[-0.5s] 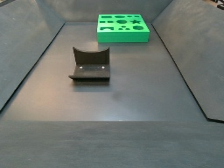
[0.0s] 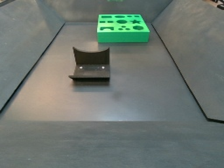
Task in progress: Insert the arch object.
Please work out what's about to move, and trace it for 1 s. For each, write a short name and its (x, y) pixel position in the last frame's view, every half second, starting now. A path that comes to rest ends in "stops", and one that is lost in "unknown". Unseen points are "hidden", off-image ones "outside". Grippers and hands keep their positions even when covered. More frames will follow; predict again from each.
green arch block: (115, 0) (108, 7) (107, 17)

